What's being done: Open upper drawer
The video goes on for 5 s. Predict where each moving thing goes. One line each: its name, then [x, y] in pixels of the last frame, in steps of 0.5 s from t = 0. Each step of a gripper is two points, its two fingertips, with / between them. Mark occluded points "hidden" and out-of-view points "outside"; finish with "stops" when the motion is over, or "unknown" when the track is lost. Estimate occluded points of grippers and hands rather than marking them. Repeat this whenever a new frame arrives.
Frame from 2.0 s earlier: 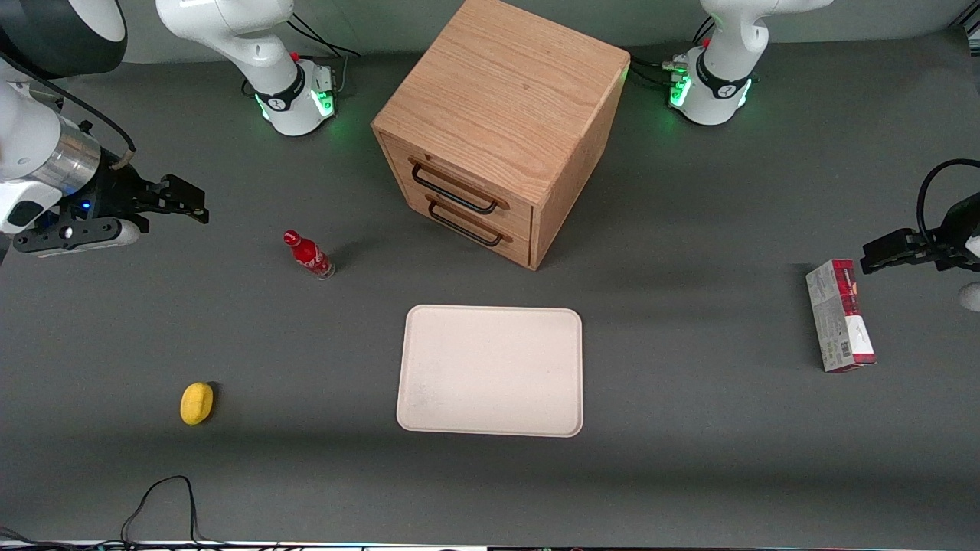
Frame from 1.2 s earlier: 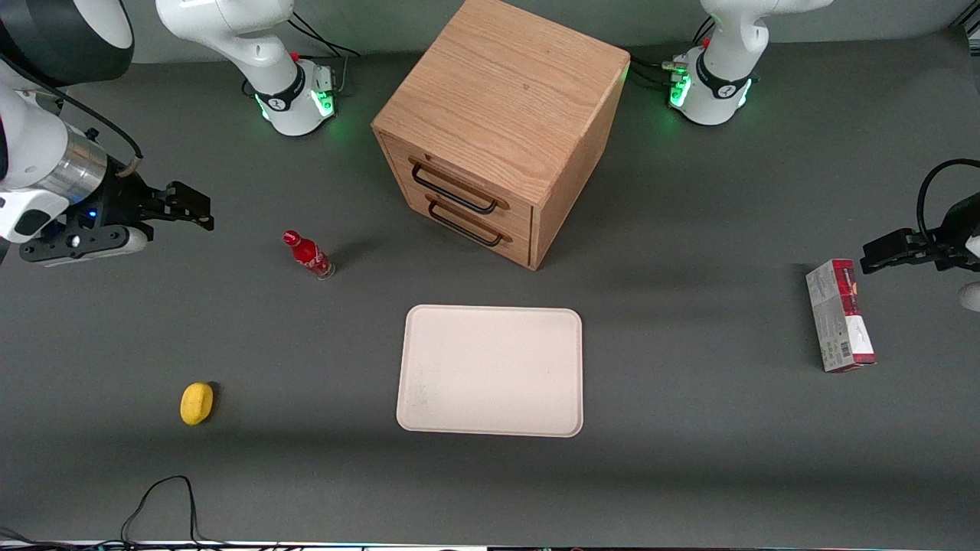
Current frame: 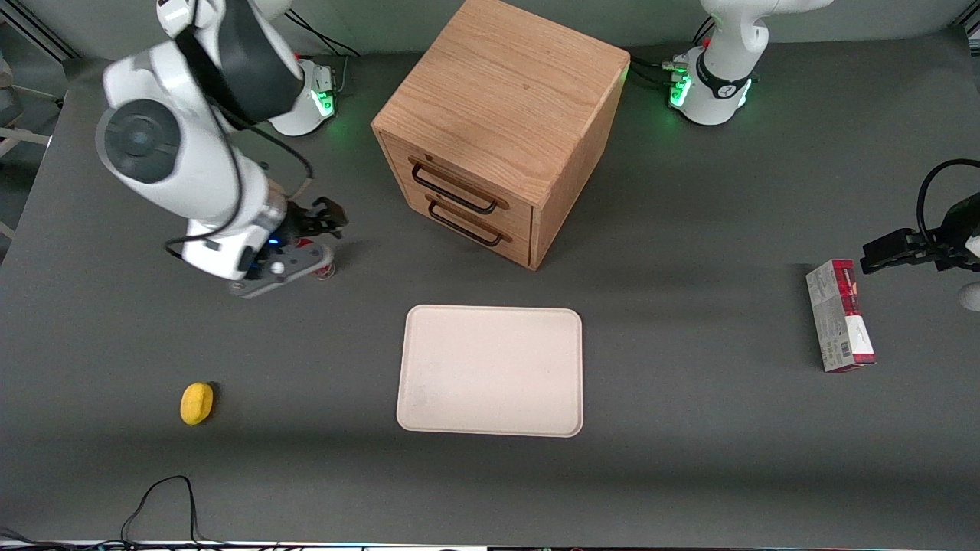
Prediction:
wooden upper drawer with black handle: [490, 144] [490, 144] [490, 144] [490, 144] [490, 144] [490, 144] [489, 145] [484, 153] [474, 166] [467, 177] [460, 188]
gripper: [284, 256]/[335, 233] [357, 253]/[396, 217] [403, 243]/[430, 201] [418, 236]/[443, 193] [429, 231]/[453, 188] [429, 230]/[453, 189] [429, 231]/[451, 190] [422, 245]/[446, 204] [405, 262]/[430, 222] [403, 273]/[429, 234] [390, 290]/[417, 251]

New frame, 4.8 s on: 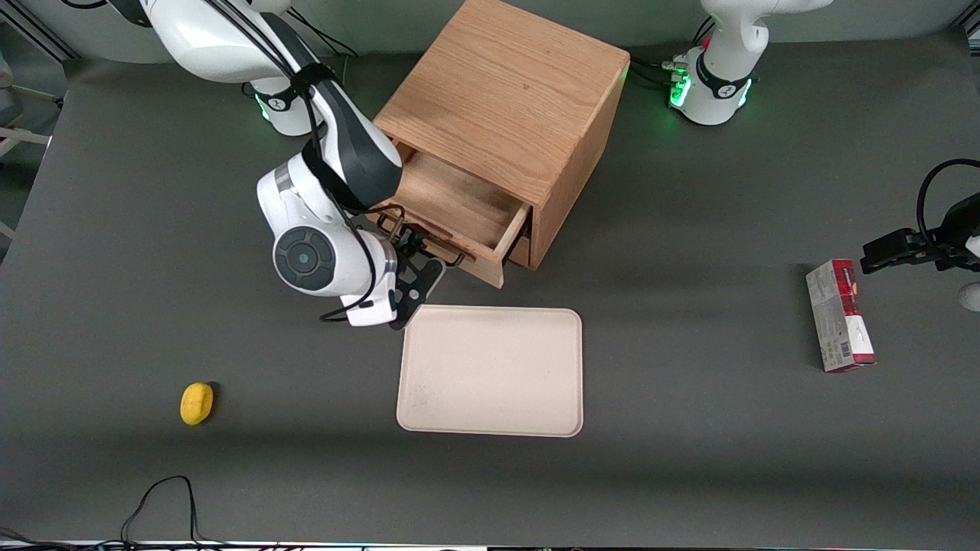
wooden upper drawer with black handle: [462, 184] [456, 194] [450, 202] [441, 215] [434, 224] [429, 233] [426, 237] [424, 241] stops
gripper: [395, 284]/[421, 245] [385, 299]/[412, 259] [377, 309]/[406, 270] [366, 325]/[396, 287] [357, 337]/[389, 300] [348, 349]/[381, 312] [340, 358]/[374, 322] [337, 360]/[371, 325] [333, 360]/[369, 324] [313, 345]/[349, 308] [231, 304]/[273, 267]

